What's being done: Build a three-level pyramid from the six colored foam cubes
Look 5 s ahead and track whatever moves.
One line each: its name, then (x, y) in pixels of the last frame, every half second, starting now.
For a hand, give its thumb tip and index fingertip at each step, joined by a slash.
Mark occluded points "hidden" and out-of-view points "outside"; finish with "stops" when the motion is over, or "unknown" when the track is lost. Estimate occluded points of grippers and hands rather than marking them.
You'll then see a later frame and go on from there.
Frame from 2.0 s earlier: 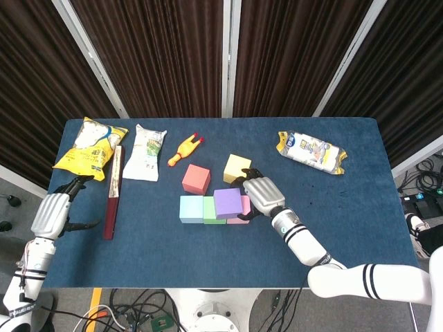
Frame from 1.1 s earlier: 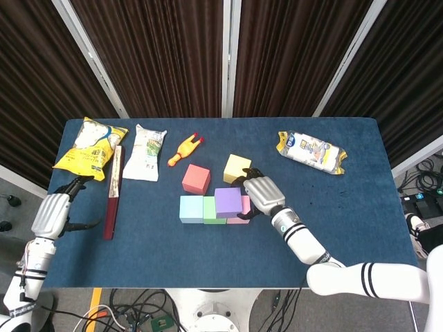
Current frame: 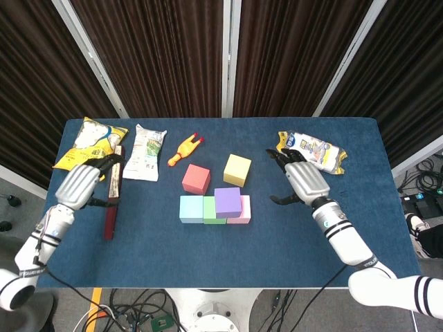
red foam cube: (196, 180) (196, 180) (196, 180) (196, 180) (189, 176) (172, 165) (159, 179) (168, 193) (184, 198) (196, 203) (199, 204)
left robot hand: (118, 202)/(125, 161) (149, 186)/(164, 152) (169, 188)/(188, 159) (183, 190)/(200, 164) (183, 186)/(193, 161) (167, 176)/(172, 149) (155, 192)/(156, 163) (163, 206)/(167, 177) (180, 211)/(185, 182) (192, 215)/(198, 186) (195, 216)/(201, 187)
right robot hand: (270, 197)/(267, 150) (282, 193)/(280, 146) (285, 192)/(285, 145) (287, 192)/(287, 146) (288, 192)/(288, 147) (287, 193)/(287, 147) (285, 194)/(285, 148) (288, 195)/(288, 150) (290, 196)/(290, 150) stops

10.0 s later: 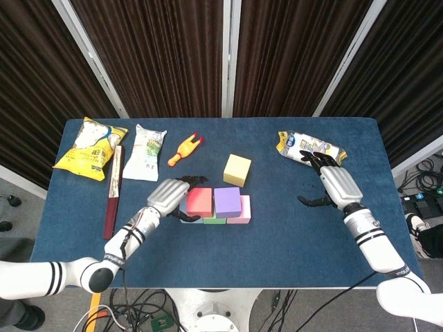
yellow foam cube: (237, 170) (237, 170) (237, 170) (237, 170) (234, 170) (234, 171) (234, 170) (235, 167) (237, 162) (242, 163) (224, 183)
left robot hand: (200, 217)/(208, 180) (170, 203)/(176, 160) (134, 199)/(136, 156) (123, 199)/(121, 158) (124, 201)/(122, 161) (127, 202)/(125, 162) (127, 202)/(125, 162) stops
right robot hand: (298, 196)/(300, 151) (300, 191)/(301, 151) (274, 187)/(274, 146) (254, 183)/(254, 142) (239, 180)/(242, 142) (241, 183)/(242, 142) (235, 182)/(237, 142) (237, 176)/(240, 140) (241, 171)/(239, 144) (250, 174)/(238, 144) (234, 194)/(218, 164)

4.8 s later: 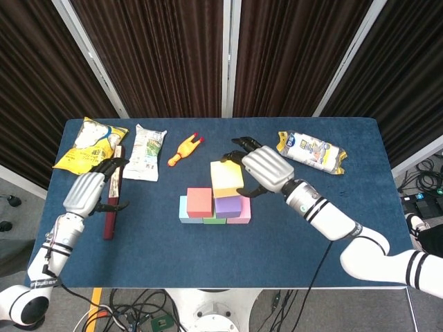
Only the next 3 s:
yellow foam cube: (227, 179) (218, 189) (218, 191) (216, 194) stops
right robot hand: (237, 190)/(221, 160) (229, 200)/(213, 171) (226, 203)/(213, 173) (225, 207)/(212, 176) (224, 207)/(209, 172) (224, 208)/(208, 167) (227, 212)/(210, 167)

